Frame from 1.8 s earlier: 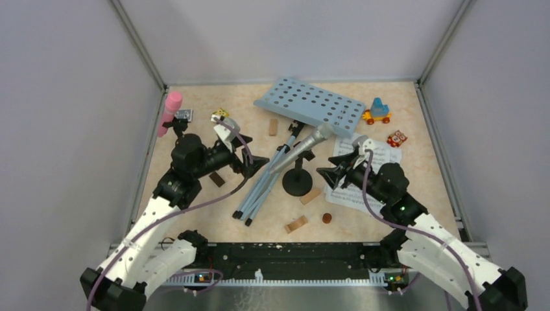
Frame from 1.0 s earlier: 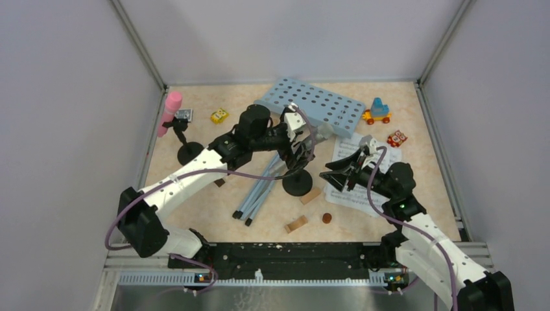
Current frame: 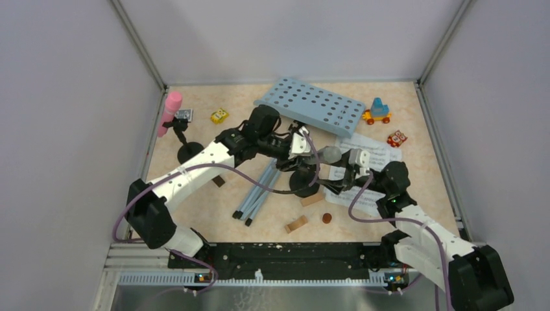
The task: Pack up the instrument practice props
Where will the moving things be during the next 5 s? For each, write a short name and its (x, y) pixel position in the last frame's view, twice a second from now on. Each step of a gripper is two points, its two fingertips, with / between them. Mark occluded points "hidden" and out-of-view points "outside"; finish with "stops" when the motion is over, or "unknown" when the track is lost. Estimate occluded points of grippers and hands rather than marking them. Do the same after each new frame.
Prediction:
silver microphone: (308, 158) (314, 152) (315, 150) (316, 150) (316, 150) (317, 150) (309, 139) (274, 126) (246, 160) stops
black microphone stand: (305, 176) (306, 176) (306, 176) (306, 176) (306, 176) (307, 176) (307, 175) (311, 172) (313, 172) stops
robot's left gripper: (309, 156)/(307, 169) (310, 143)/(307, 170) (300, 149)/(300, 174) (298, 147)/(299, 167) (301, 156)/(301, 165) (304, 156)/(303, 165) (299, 153)/(299, 162) (263, 130)/(269, 135) (239, 177)/(247, 179) (234, 174)/(248, 176) (229, 167)/(252, 170)
robot's right gripper: (316, 178)/(320, 162) (317, 172)/(322, 156) (319, 164)/(326, 150) (317, 167)/(321, 152) (317, 167)/(320, 152) (316, 167)/(320, 153) (317, 162)/(318, 158) (321, 160)/(323, 155) (322, 161)/(325, 155) (323, 161)/(326, 155) (325, 162)/(329, 154)

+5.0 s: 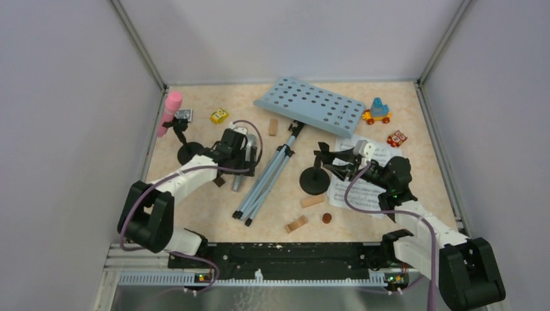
black microphone stand: (316, 173) (327, 174) (328, 174) (325, 171) (322, 167) (316, 155) stops
robot's left gripper: (229, 168)/(252, 171) (232, 151)/(256, 154) (232, 153)/(255, 157) (230, 156)/(253, 161) (223, 157)/(247, 161) (215, 160)/(240, 162) (211, 162)/(236, 161) (203, 168)/(228, 162) (192, 165)/(216, 154) (183, 153)/(207, 144) (172, 149)/(194, 141)
robot's right gripper: (325, 162)/(329, 154) (328, 155)/(336, 141) (329, 156)/(338, 143) (333, 152)/(334, 150) (324, 144)/(325, 143) (319, 131)/(320, 130) (314, 137)/(325, 124) (321, 128)/(336, 111) (327, 135)/(343, 116) (327, 145)/(342, 126) (325, 151)/(338, 132)

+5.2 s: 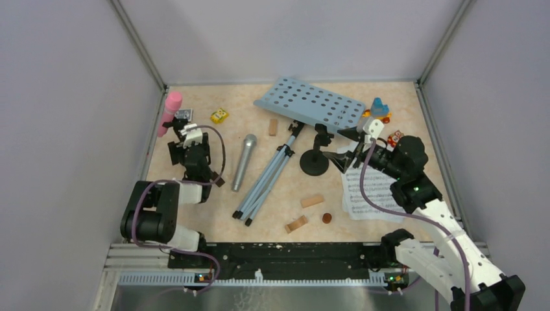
pink microphone: (170, 113) (171, 109) (177, 107) (187, 108) (195, 105) (230, 122) (264, 155) (298, 165) (310, 165) (307, 164) (305, 165)
black microphone stand: (187, 145) (187, 143) (192, 144) (201, 148) (218, 151) (230, 169) (259, 188) (284, 190) (296, 187) (302, 192) (305, 197)
light wooden block: (313, 201) (313, 201) (313, 201) (313, 201) (313, 201) (313, 201) (313, 201) (313, 201) (313, 203) (317, 207) (323, 210)
robot's left gripper: (172, 146)/(194, 140) (171, 132)/(187, 128) (176, 126)/(186, 124) (192, 130)/(202, 129) (214, 128)/(223, 131) (242, 145)/(246, 151) (278, 178)/(279, 186) (304, 183)/(304, 190) (317, 175)/(316, 183) (320, 185)/(318, 195) (313, 176)/(312, 203)
robot's right gripper: (324, 151)/(336, 132) (323, 147)/(335, 128) (323, 147)/(335, 129) (324, 148)/(337, 128) (328, 151)/(341, 131) (332, 161)/(344, 138) (333, 173)/(343, 147) (335, 176)/(345, 151) (336, 181)/(346, 156) stops

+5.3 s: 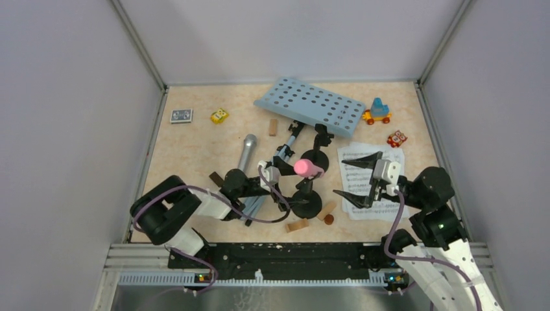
pink microphone: (307, 168) (306, 169) (306, 169) (306, 166) (303, 162) (304, 162) (304, 163) (304, 163) (303, 164) (319, 149) (346, 148)
robot's left gripper: (306, 174)/(309, 200) (303, 178)/(317, 200) (299, 175)/(319, 190) (297, 176)/(317, 191) (294, 176)/(314, 192) (291, 175)/(309, 191) (294, 172)/(312, 192) (298, 172)/(314, 194) (304, 180)/(307, 183) (302, 178)/(307, 184) (296, 172)/(313, 192)
robot's right gripper: (333, 188)/(341, 162) (331, 187)/(337, 161) (321, 179)/(324, 157) (305, 174)/(308, 154) (302, 169)/(304, 160) (303, 169)/(306, 161) (302, 169)/(306, 161) (302, 170)/(306, 162) (302, 172)/(305, 163) (314, 155)/(319, 146) (342, 145)/(350, 141)

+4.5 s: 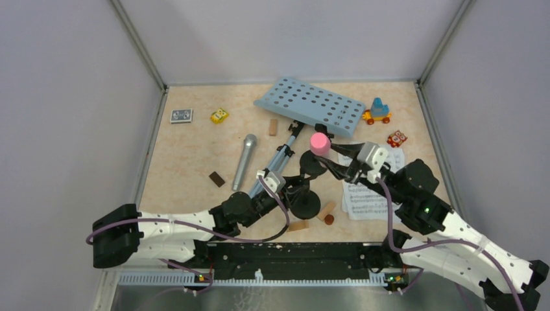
pink microphone: (321, 148) (348, 148) (355, 155) (354, 160) (347, 176) (342, 170) (336, 168) (354, 145) (324, 155) (289, 167) (279, 160)
black microphone stand: (305, 197) (305, 198) (305, 198) (306, 198) (306, 198) (306, 198) (306, 198) (303, 200) (299, 207) (295, 208) (290, 198)
wooden arch block: (297, 226) (297, 226) (297, 226) (297, 226) (297, 226) (297, 226) (297, 226) (297, 227) (296, 232) (296, 237) (296, 237)
robot's left gripper: (302, 178)/(307, 184) (296, 172)/(313, 193) (294, 189)/(309, 211) (310, 183)/(325, 204) (313, 186)/(319, 192) (311, 182)/(323, 198) (314, 181)/(325, 194) (314, 183)/(327, 206) (292, 198)/(300, 225) (275, 184)/(287, 211) (283, 165)/(299, 194)
robot's right gripper: (317, 153)/(322, 144) (344, 145)/(352, 142) (349, 152)/(357, 149) (349, 156)/(357, 153) (344, 166)/(351, 166) (342, 161)/(348, 163) (333, 157)/(339, 159) (349, 141)/(355, 142) (332, 143)/(336, 136) (283, 173)/(284, 163) (278, 166)/(279, 156)

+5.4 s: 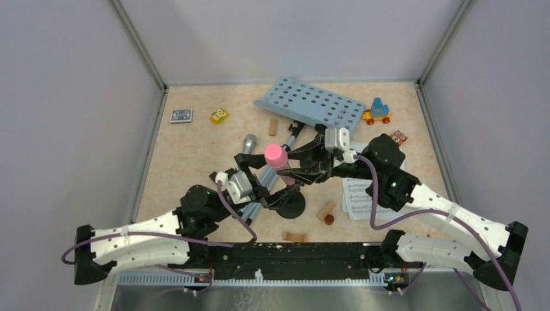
silver microphone: (244, 161) (244, 161) (246, 161) (254, 163) (259, 164) stops
pink microphone: (279, 161) (271, 155) (231, 129) (232, 145) (236, 156) (240, 160) stops
black microphone stand: (290, 198) (290, 198) (290, 198) (290, 198) (290, 198) (290, 198) (290, 197) (291, 192) (293, 187) (296, 183) (299, 178)
robot's left gripper: (285, 153)/(301, 182) (280, 151)/(288, 161) (235, 133)/(245, 134) (227, 146)/(235, 148) (236, 157)/(246, 159) (234, 158)/(254, 161) (234, 141)/(255, 143) (226, 148)/(247, 156) (218, 157)/(241, 163) (216, 157)/(239, 163) (213, 158)/(237, 162)
robot's right gripper: (278, 169)/(278, 159) (282, 168)/(284, 151) (311, 168)/(320, 152) (328, 185)/(335, 173) (325, 194)/(333, 183) (310, 207)/(316, 192) (298, 201)/(305, 186) (283, 186)/(286, 181) (292, 168)/(295, 165) (293, 167)/(309, 156) (320, 176)/(337, 168)

